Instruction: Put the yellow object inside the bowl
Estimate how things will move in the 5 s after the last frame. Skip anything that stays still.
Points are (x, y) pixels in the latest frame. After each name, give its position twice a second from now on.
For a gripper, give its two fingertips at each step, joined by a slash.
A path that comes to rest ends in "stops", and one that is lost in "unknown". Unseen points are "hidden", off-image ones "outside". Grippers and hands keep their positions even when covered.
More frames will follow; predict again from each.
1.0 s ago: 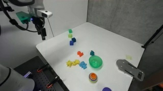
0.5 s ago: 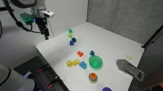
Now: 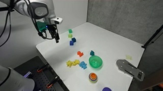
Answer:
yellow star-shaped toy: (69, 63) (69, 63) (69, 63) (69, 63) (70, 64) (70, 64) (74, 61) (81, 55) (91, 55) (97, 60) (95, 61)
gripper: (57, 43)/(53, 38) (63, 49)/(60, 45) (67, 55)/(63, 51) (69, 59)/(65, 55) (70, 65)/(67, 60) (70, 67)/(67, 64) (72, 65)/(70, 63) (79, 59)/(78, 57) (90, 57)/(89, 55) (94, 56)/(91, 51) (89, 51)/(86, 46)

